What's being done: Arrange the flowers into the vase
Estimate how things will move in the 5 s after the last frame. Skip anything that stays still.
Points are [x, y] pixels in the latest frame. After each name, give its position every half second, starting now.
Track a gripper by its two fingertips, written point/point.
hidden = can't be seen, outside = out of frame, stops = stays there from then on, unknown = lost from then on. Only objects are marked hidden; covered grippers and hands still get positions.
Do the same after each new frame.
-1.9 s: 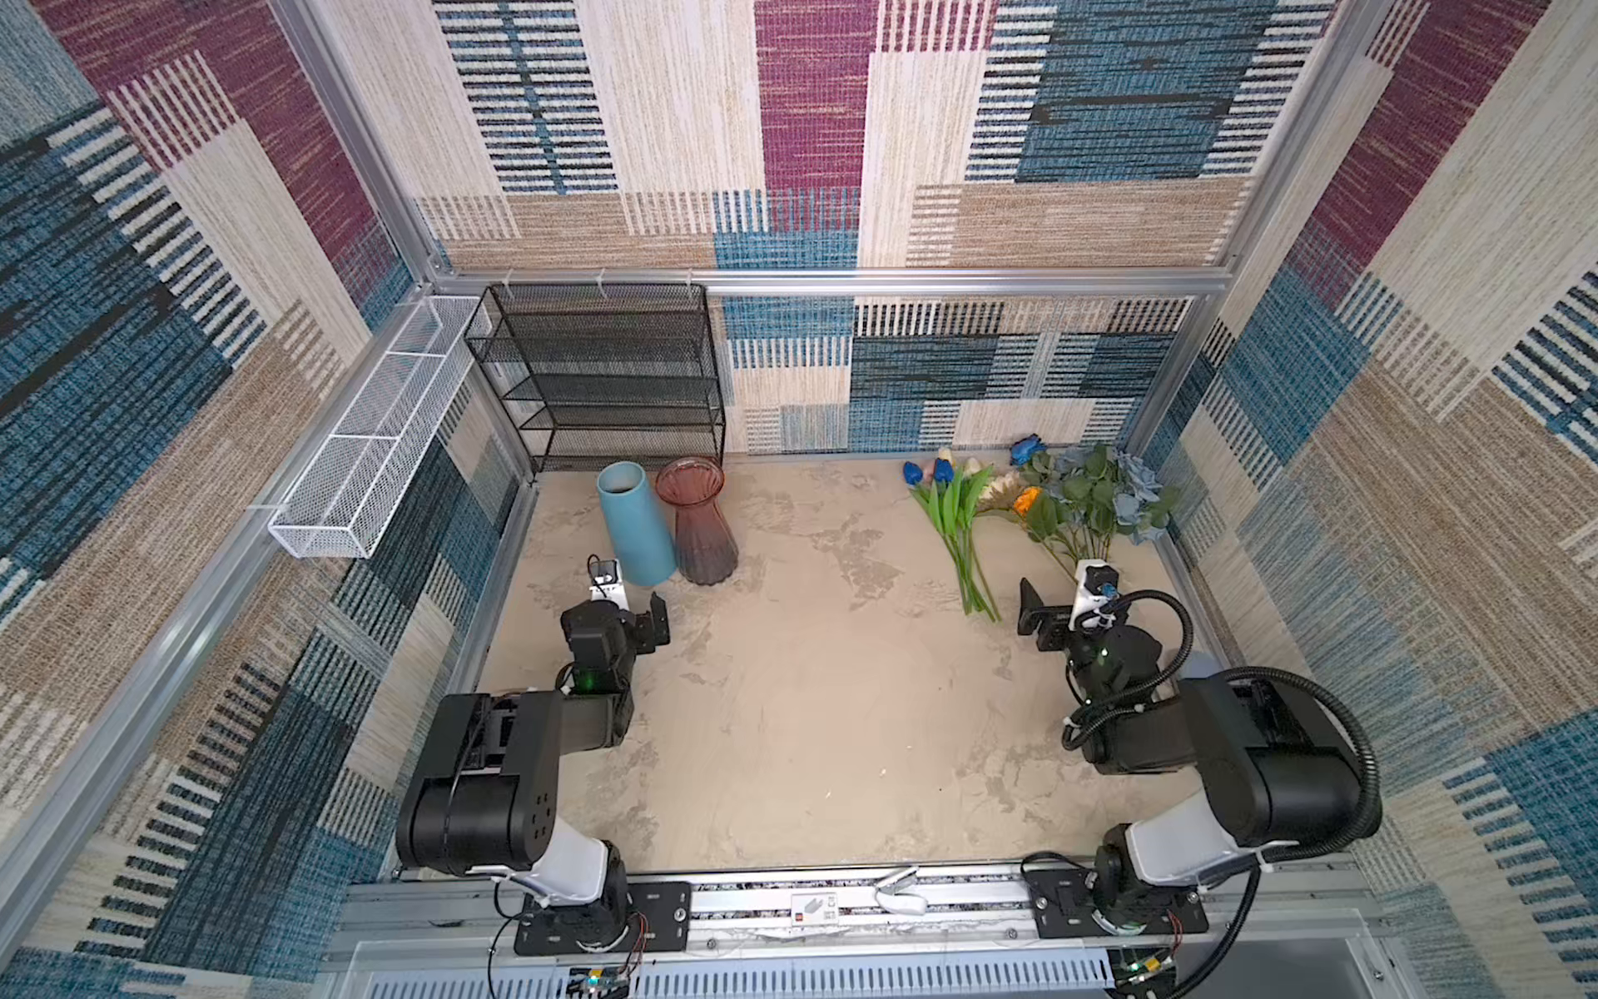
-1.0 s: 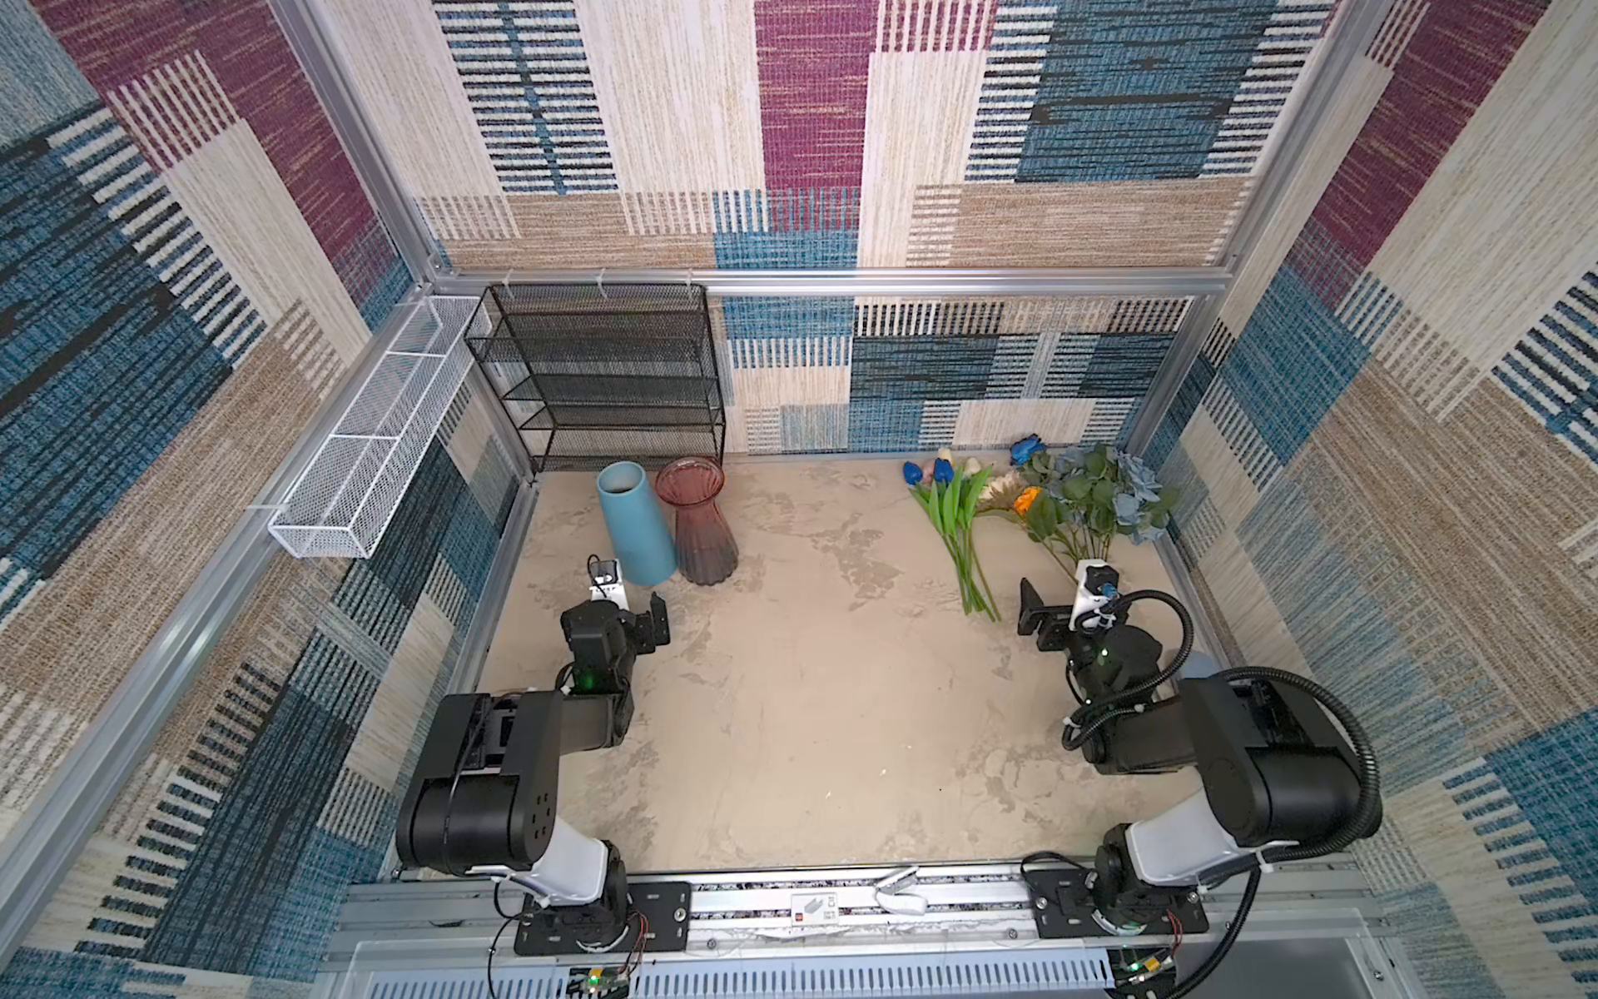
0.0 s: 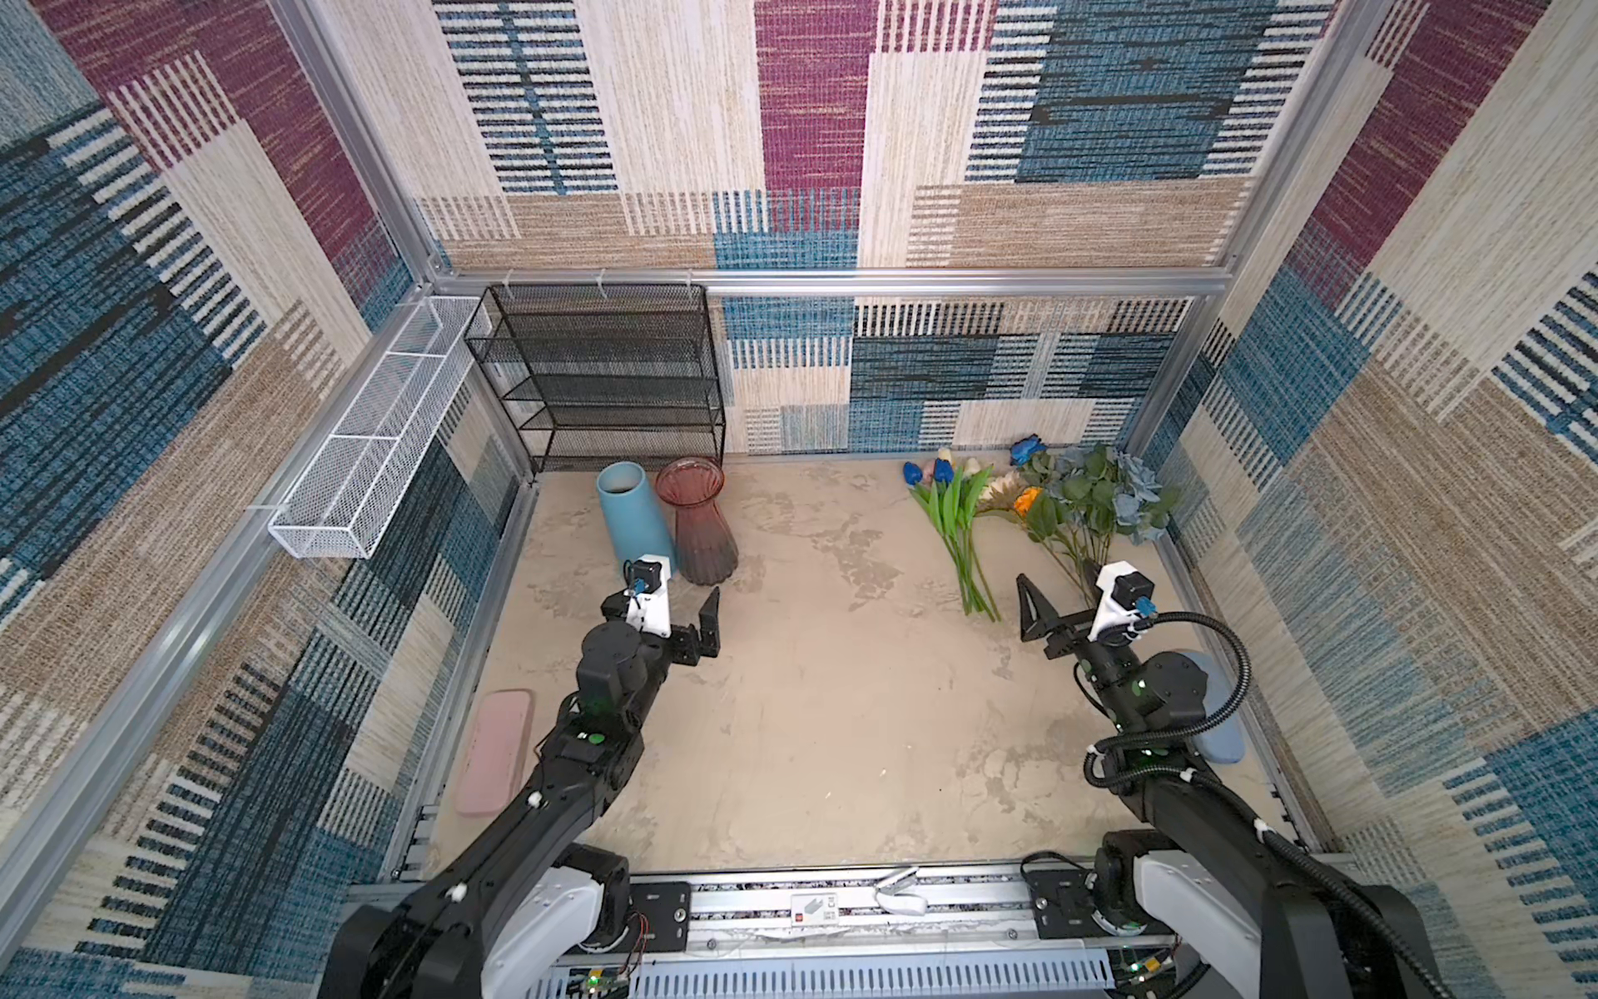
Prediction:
red glass vase: [699, 519] [699, 519] [699, 519] [699, 518] [706, 523] [808, 553] [884, 594] stops
robot's left gripper: [651, 580]/[717, 590] [671, 526]/[734, 534] [669, 492]/[730, 495] [679, 488]/[722, 489] [688, 492]/[730, 496] [799, 516]/[838, 536] [885, 556]/[917, 587] [871, 552]/[916, 597] [848, 568]/[894, 616] [809, 610]/[856, 665] [797, 637]/[844, 689]
robot's right gripper: [1019, 577]/[1081, 562] [1005, 577]/[1063, 553] [1008, 577]/[1067, 551] [1015, 577]/[1077, 551] [1016, 576]/[1077, 551] [998, 550]/[1055, 526] [989, 500]/[1040, 486] [984, 509]/[1036, 501] [984, 486]/[1028, 491] [973, 533]/[989, 534] [963, 535]/[976, 536]

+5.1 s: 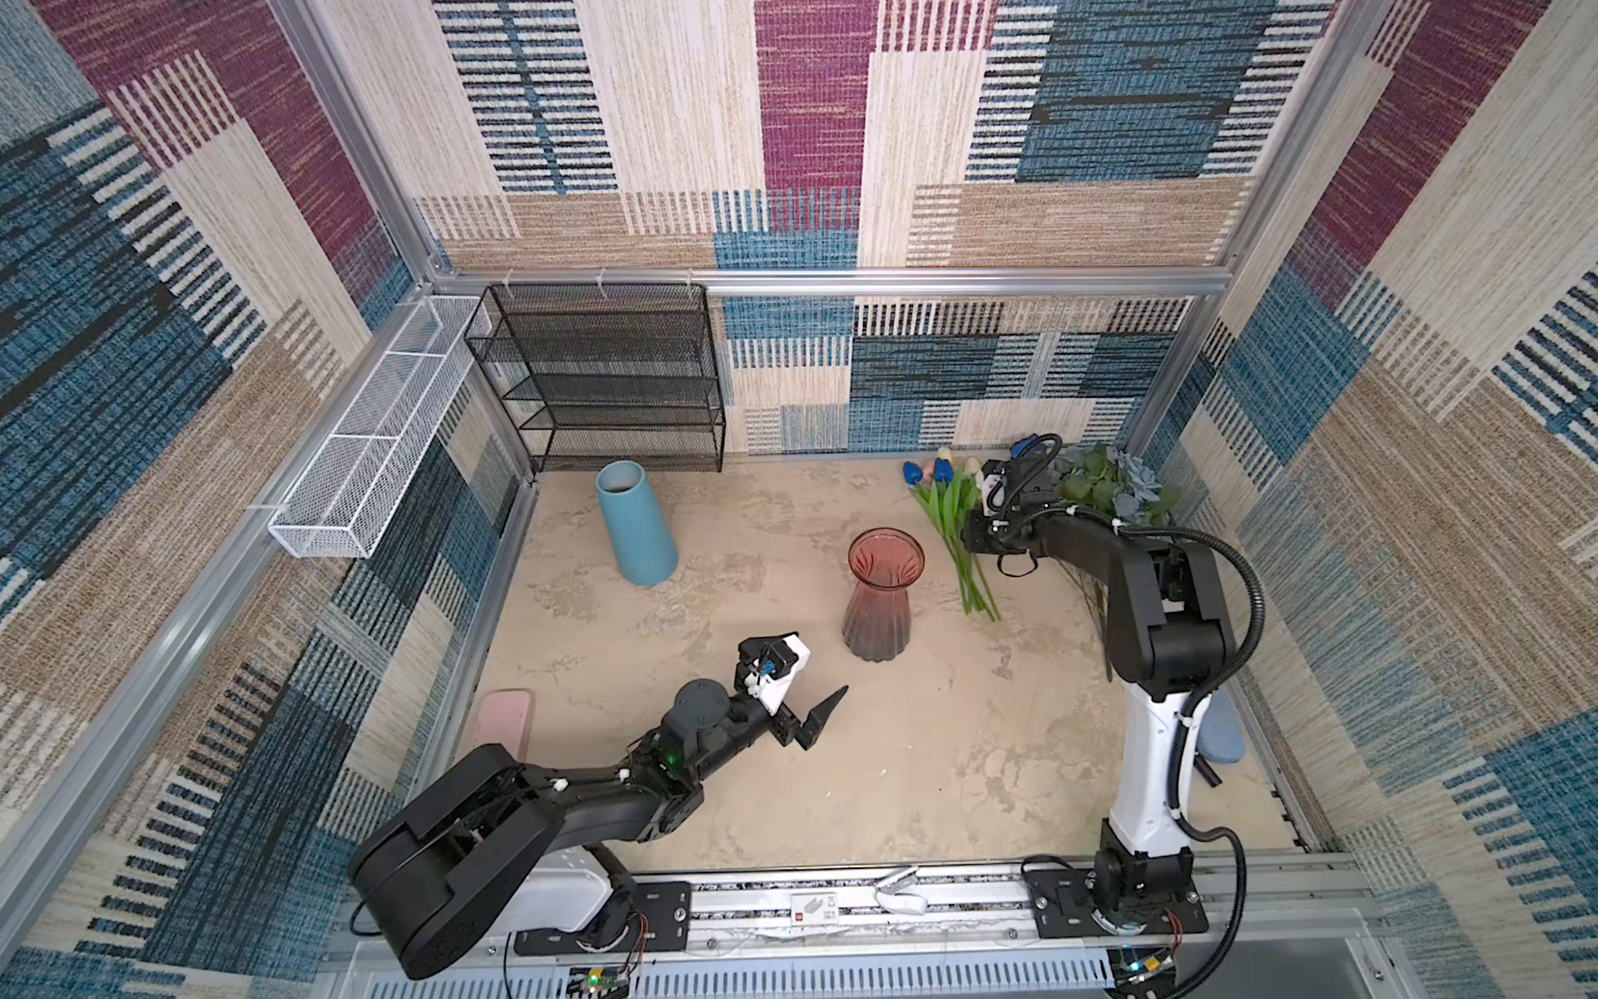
robot's right gripper: [962, 536]/[972, 537] [966, 532]/[968, 532] [972, 534]/[973, 534] [963, 544]/[975, 544] [967, 545]/[971, 545] [972, 532]/[978, 532] [966, 538]/[981, 539] [966, 550]/[976, 551] [971, 543]/[973, 543] [979, 525]/[981, 525] [994, 526]/[996, 526]

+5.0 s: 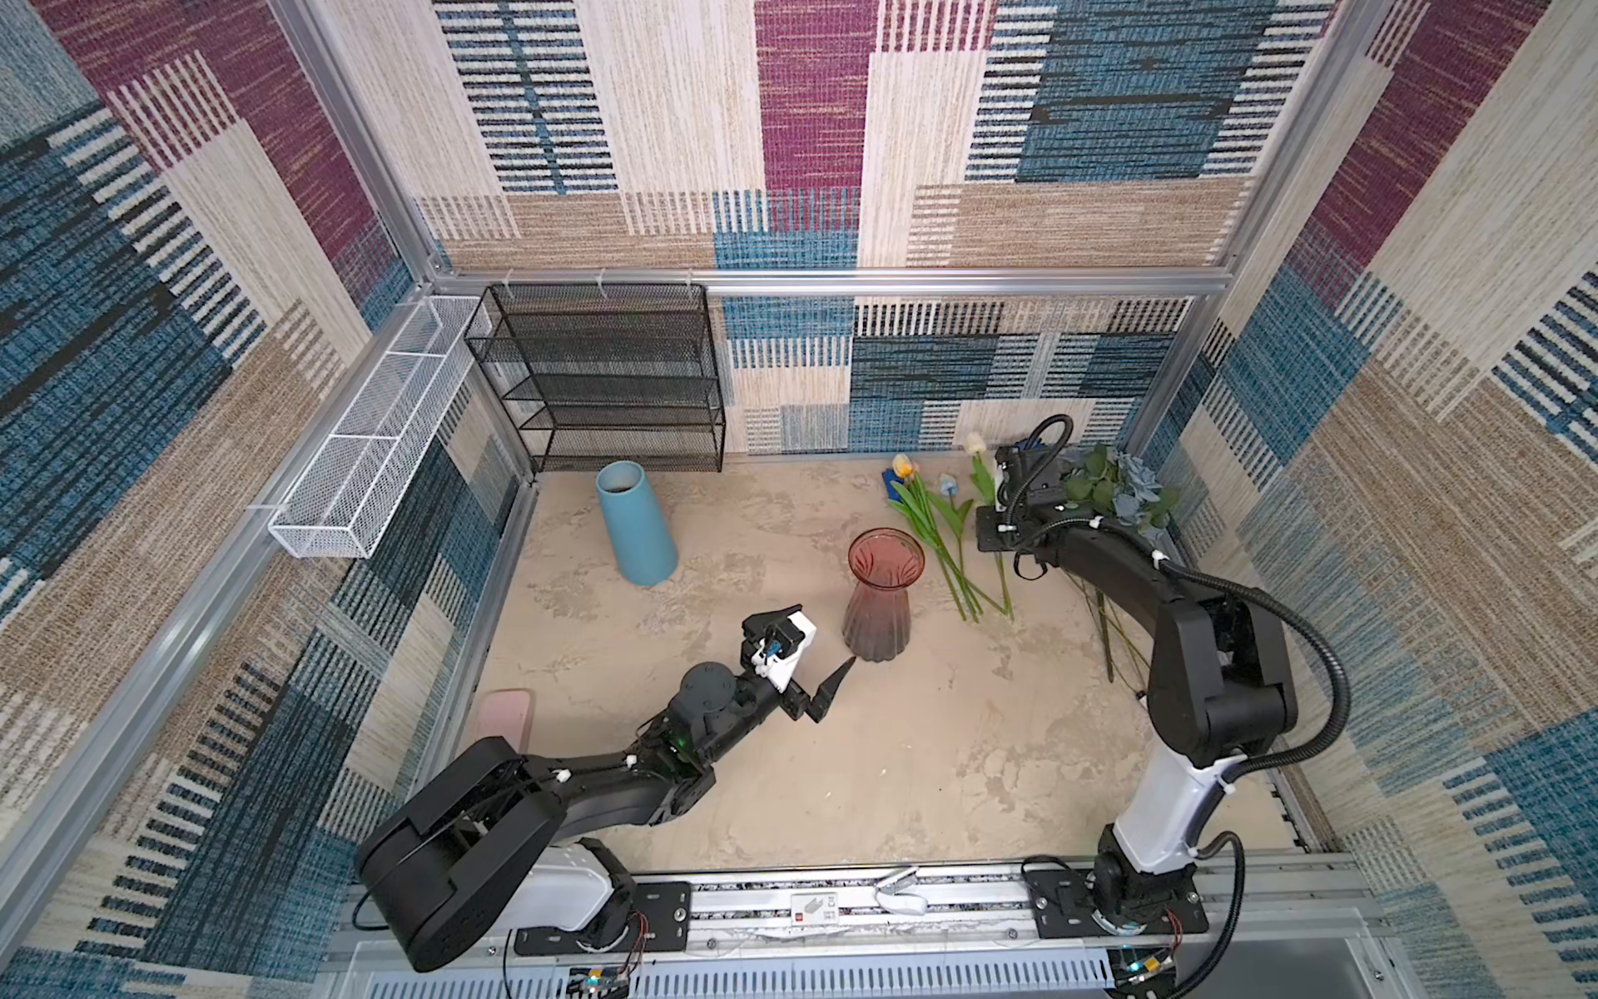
white tulip: [991, 514] [959, 522] [954, 527] [979, 461] [924, 407] [889, 467] [901, 562] [891, 539] stops
robot's right gripper: [994, 526]/[996, 526] [972, 539]/[974, 538] [978, 556]/[980, 555] [990, 470]/[992, 470] [916, 467]/[917, 465] [893, 510]/[894, 508] [893, 535]/[901, 524] [892, 510]/[917, 489] [977, 453]/[1011, 452] [963, 542]/[982, 546] [957, 554]/[966, 556]

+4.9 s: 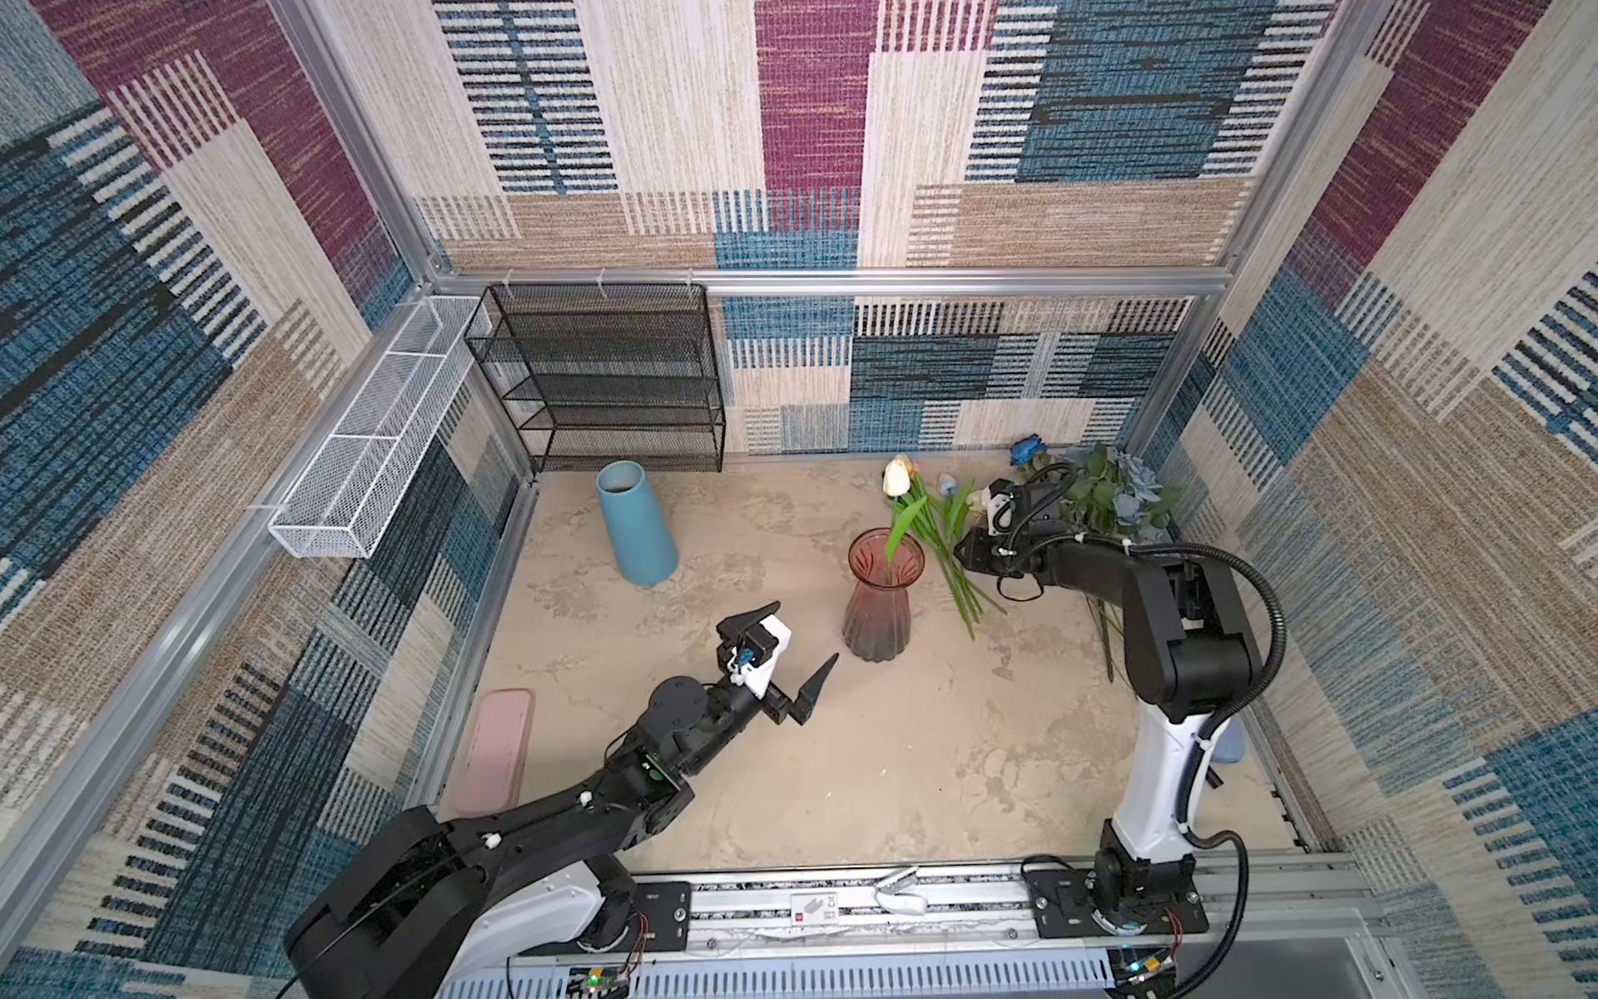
white tulip: [954, 534] [954, 534] [977, 515] [961, 517] [942, 514] [934, 504] stops
robot's right gripper: [956, 551]/[969, 554] [961, 548]/[963, 548] [982, 515]/[984, 515] [986, 536]/[987, 536] [966, 520]/[968, 520] [971, 524]/[972, 524] [971, 546]/[978, 545] [945, 518]/[971, 519] [897, 507]/[915, 513] [890, 509]/[907, 516] [887, 502]/[902, 509]

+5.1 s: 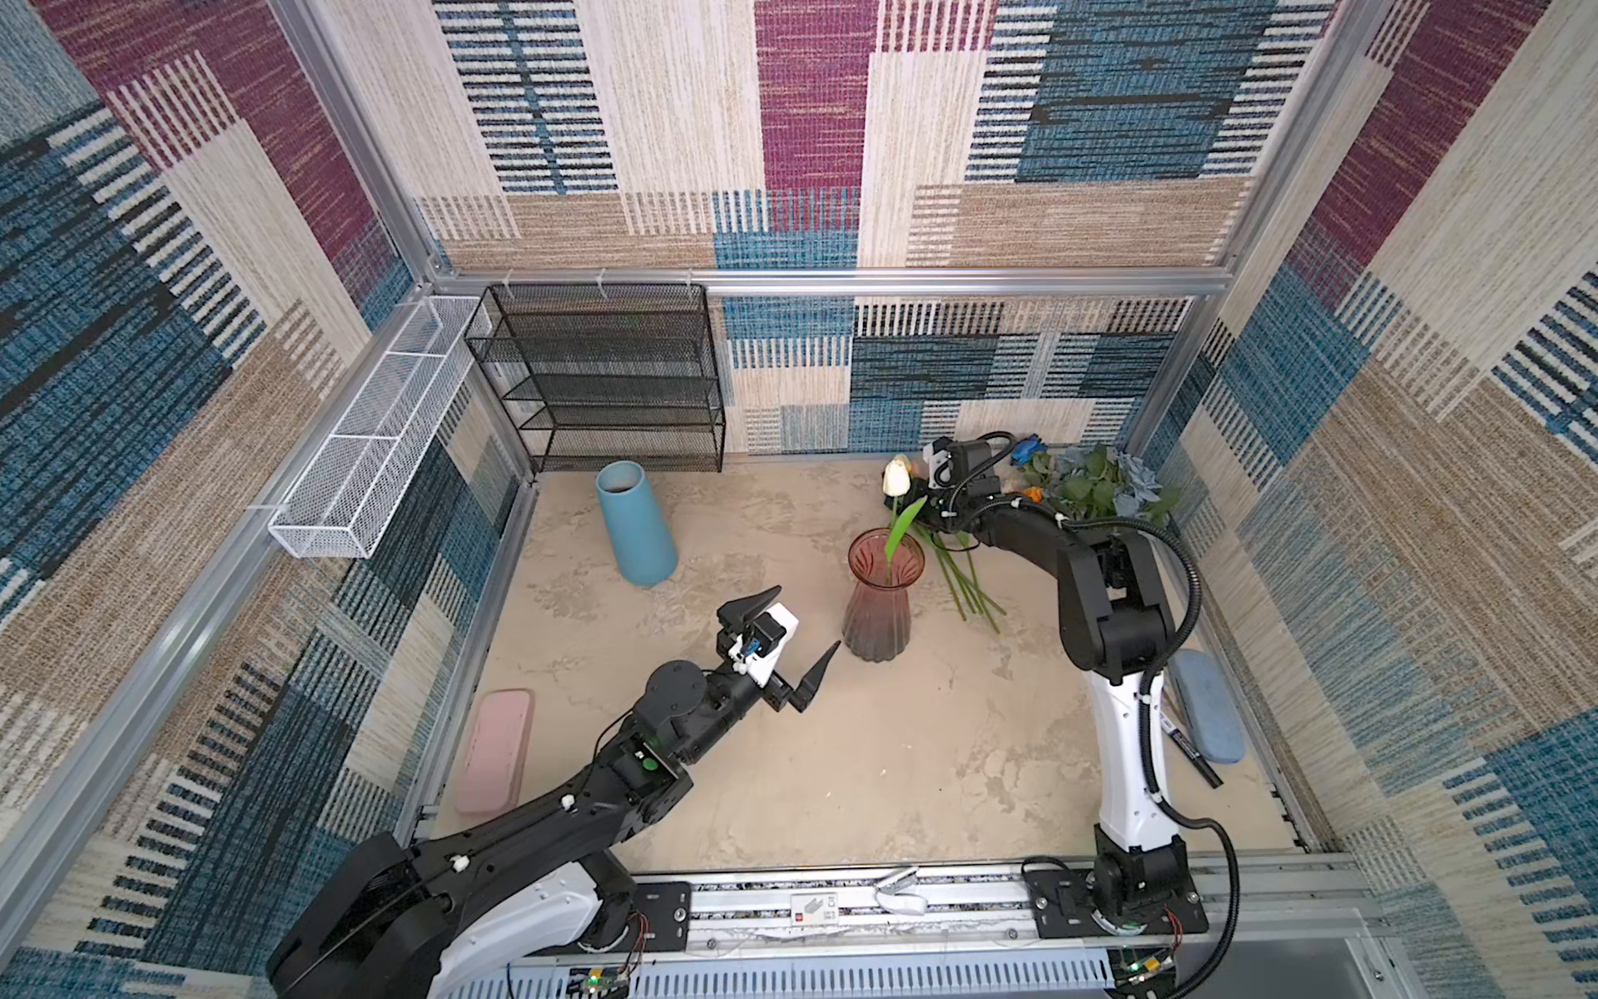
white tulip: [924, 504] [919, 504] [914, 504] [916, 504] [916, 504] [916, 504] [916, 504] [949, 472] [988, 411] [1038, 394] [975, 455]
robot's right gripper: [886, 500]/[901, 507] [887, 507]/[895, 511] [895, 504]/[896, 504] [942, 490]/[956, 499] [939, 488]/[951, 502] [924, 482]/[935, 498] [924, 482]/[927, 486] [932, 465]/[933, 465] [966, 404]/[967, 404] [1030, 387]/[1031, 386] [956, 438]/[957, 437]

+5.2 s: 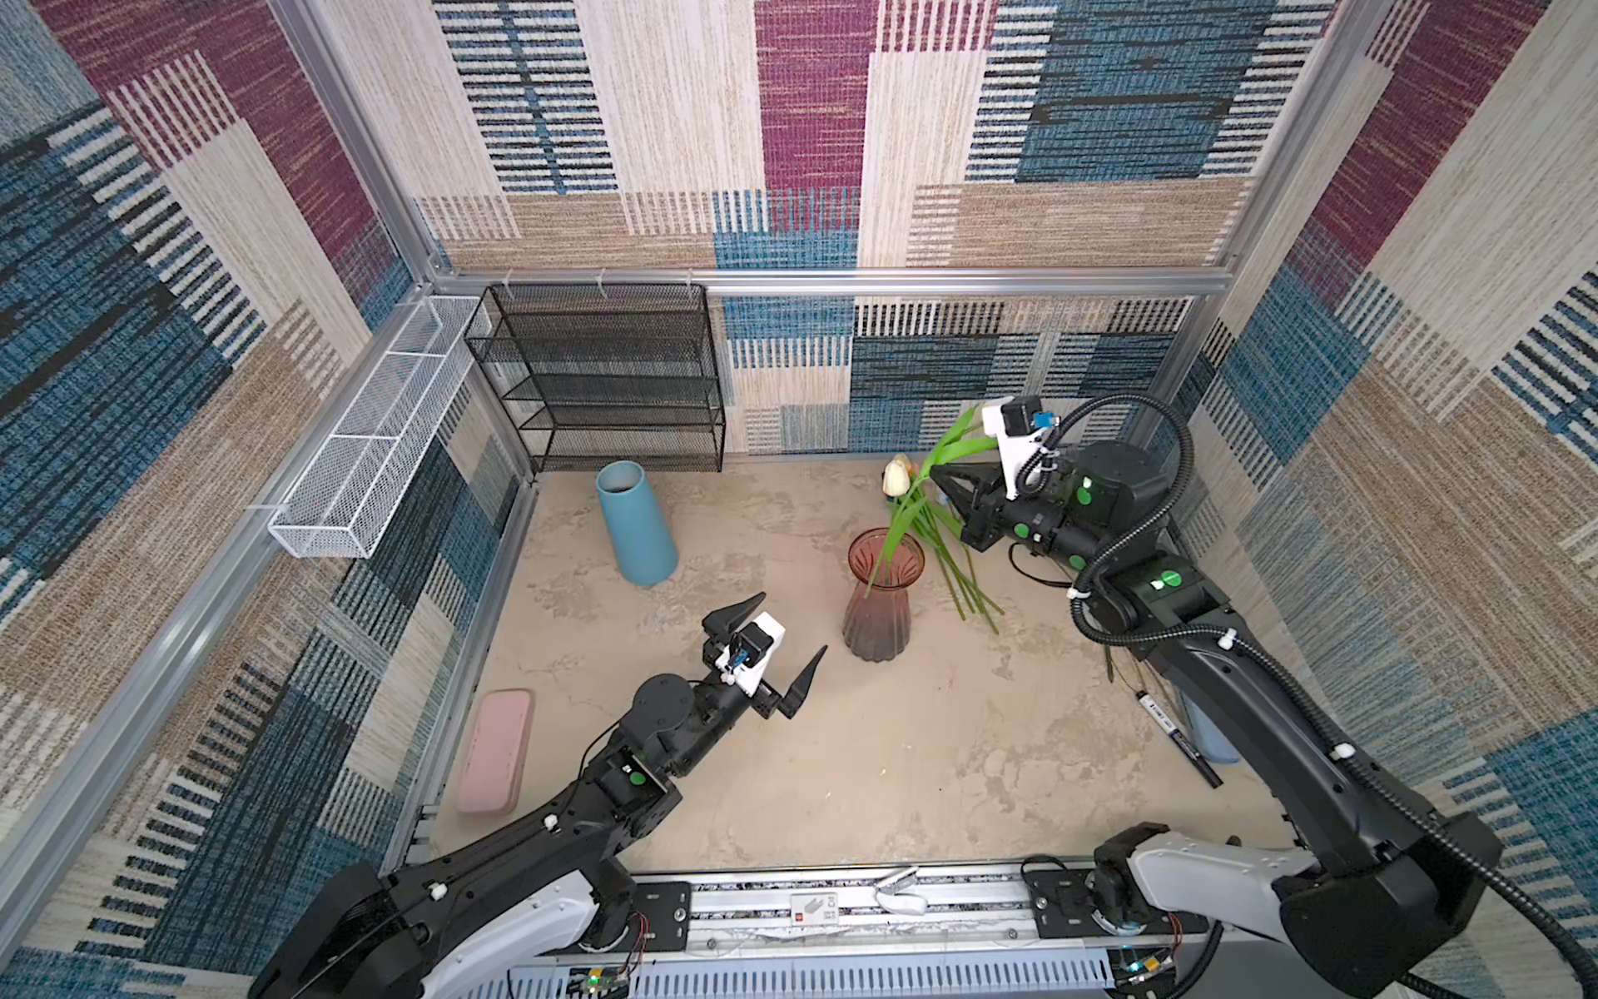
white tulip: [939, 487] [937, 488] [935, 489] [920, 510] [901, 536] stops
robot's left gripper: [766, 597]/[824, 648] [767, 602]/[825, 652] [765, 604]/[822, 654] [763, 606]/[820, 655] [762, 606]/[819, 655] [758, 601]/[817, 652] [789, 616]/[838, 677] [791, 619]/[839, 679] [779, 615]/[831, 673] stops
robot's right gripper: [930, 472]/[932, 471] [935, 452]/[936, 451] [933, 452]/[934, 451] [900, 521]/[902, 519] [897, 532]/[937, 514] [977, 461]/[1024, 456] [984, 533]/[1006, 536] [962, 557]/[979, 558] [963, 542]/[964, 542] [959, 549]/[973, 549] [966, 533]/[968, 533]

